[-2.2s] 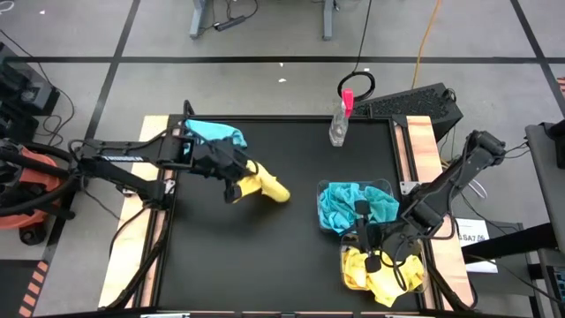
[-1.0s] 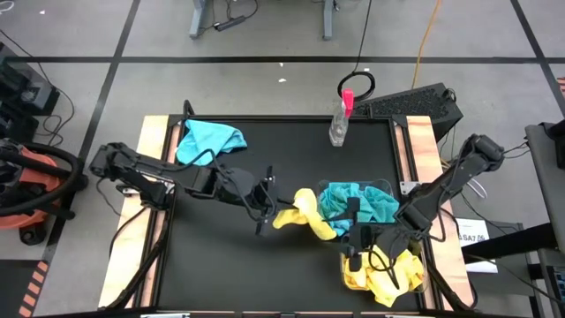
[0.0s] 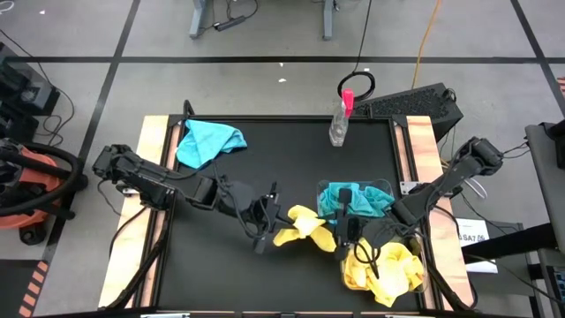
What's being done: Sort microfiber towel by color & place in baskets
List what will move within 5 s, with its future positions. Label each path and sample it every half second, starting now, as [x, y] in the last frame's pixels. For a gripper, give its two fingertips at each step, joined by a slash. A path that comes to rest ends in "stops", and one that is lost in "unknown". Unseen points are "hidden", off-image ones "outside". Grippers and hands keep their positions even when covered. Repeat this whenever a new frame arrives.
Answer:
yellow microfiber towel: [305, 227] [320, 215] [341, 235] [367, 262] [385, 256] [392, 250] [385, 256] [378, 262] [373, 264] stops
left gripper: [298, 223]/[297, 226] [305, 231]/[303, 233] [309, 235]/[306, 243] [307, 238]/[301, 256] [308, 237]/[302, 255] [308, 237]/[302, 255] [309, 238]/[304, 256] [311, 239]/[305, 257] [314, 240]/[309, 258] stops
right gripper: [316, 217]/[320, 229] [328, 216]/[332, 221] [351, 235]/[353, 239] [378, 254]/[380, 256] [403, 238]/[406, 240] [409, 233]/[411, 236] [392, 249]/[395, 252] [376, 265]/[379, 269] [367, 267]/[370, 271] [363, 266]/[367, 272] [367, 262]/[373, 276]

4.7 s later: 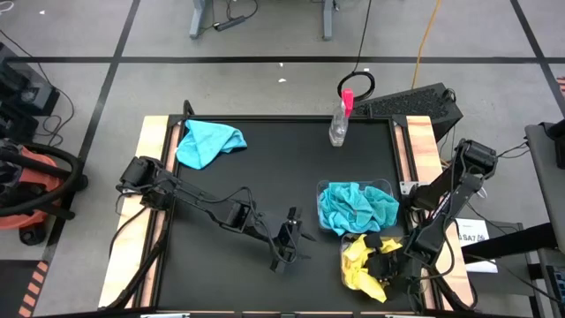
left gripper: [316, 240]/[312, 258] [316, 240]/[312, 258] [316, 240]/[312, 258] [316, 240]/[312, 258] [316, 241]/[311, 259] [315, 242]/[310, 259] [314, 237]/[309, 254] [309, 212]/[304, 225] [297, 186]/[293, 197] [262, 160]/[256, 173] [232, 138]/[226, 153]
right gripper: [362, 265]/[366, 272] [370, 261]/[378, 278] [373, 263]/[379, 278] [375, 280]/[382, 294] [372, 278]/[379, 293] [370, 277]/[376, 293] [369, 273]/[374, 290] [370, 261]/[375, 277] [371, 253]/[375, 268] [368, 258]/[372, 272] [366, 261]/[370, 275]

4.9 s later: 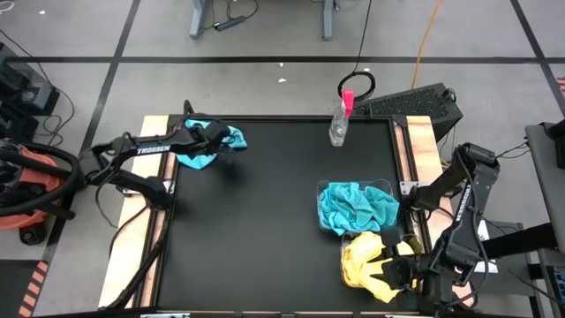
blue microfiber towel: [207, 142] [208, 143] [212, 143] [218, 145] [240, 156] [262, 167] [284, 198] [306, 222] [308, 228] [310, 234] [311, 232]
left gripper: [233, 140]/[227, 154] [226, 132]/[221, 148] [230, 131]/[225, 141] [232, 131]/[230, 136] [247, 148]/[245, 152] [261, 164]/[260, 168] [276, 194]/[275, 198] [294, 217]/[292, 222] [298, 226]/[296, 231] [303, 235]/[300, 241] [309, 228]/[305, 243]
right gripper: [366, 261]/[370, 276] [365, 261]/[369, 275] [365, 261]/[368, 275] [365, 261]/[368, 275] [359, 250]/[361, 265] [354, 240]/[353, 254] [339, 221]/[333, 240] [325, 213]/[319, 233] [320, 219]/[318, 236] [315, 226]/[318, 238] [321, 226]/[324, 233]

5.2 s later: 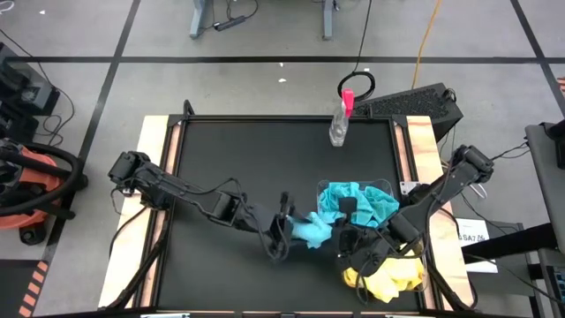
blue microfiber towel: [311, 230] [334, 218] [351, 205] [349, 204] [347, 203] stops
left gripper: [313, 221]/[306, 242] [298, 223]/[292, 244] [296, 227]/[290, 247] stops
right gripper: [327, 224]/[328, 229] [352, 218]/[354, 223] [364, 209]/[366, 213] [357, 210]/[359, 214] [355, 210]/[357, 215] [355, 210]/[357, 216] [356, 209]/[359, 216] [361, 209]/[363, 217] [361, 213]/[363, 221] [350, 214]/[353, 220] [344, 214]/[347, 219]

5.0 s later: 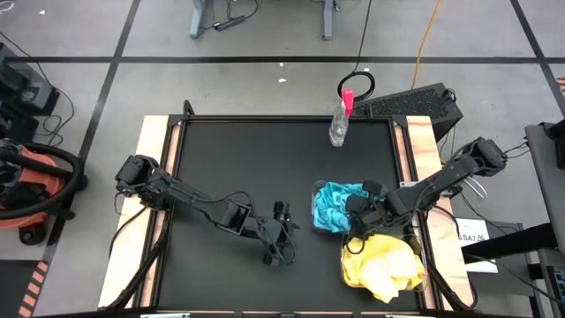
left gripper: [300, 228]/[294, 248] [300, 228]/[294, 248] [300, 228]/[294, 248] [300, 228]/[294, 248] [300, 228]/[294, 248] [300, 229]/[294, 248] [300, 230]/[294, 249] [300, 231]/[294, 250] [276, 212]/[273, 231] [252, 193]/[253, 212] [241, 185]/[242, 203]
right gripper: [344, 214]/[347, 219] [349, 213]/[351, 218] [354, 208]/[356, 217] [358, 204]/[360, 216] [355, 207]/[358, 217] [350, 212]/[353, 219] [346, 215]/[349, 221] [352, 215]/[355, 223] [364, 215]/[367, 225] [375, 215]/[380, 228] [378, 207]/[382, 221]

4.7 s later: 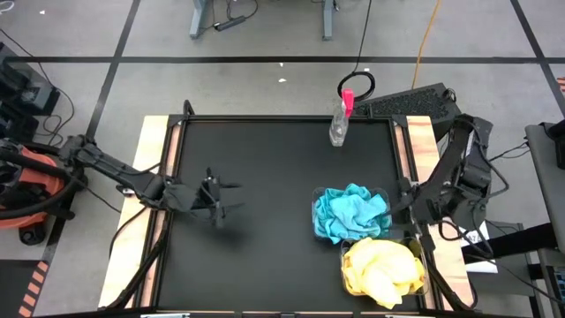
left gripper: [243, 185]/[245, 204] [239, 184]/[241, 202] [235, 183]/[237, 201] [233, 179]/[235, 196] [232, 170]/[236, 185] [228, 160]/[234, 175] [220, 154]/[228, 168] [213, 153]/[221, 167] stops
right gripper: [380, 216]/[385, 229] [378, 202]/[381, 216] [376, 188]/[377, 204] [374, 173]/[373, 189] [374, 159]/[370, 171] [377, 146]/[371, 155] [381, 142]/[373, 149] [379, 145]/[371, 152] stops

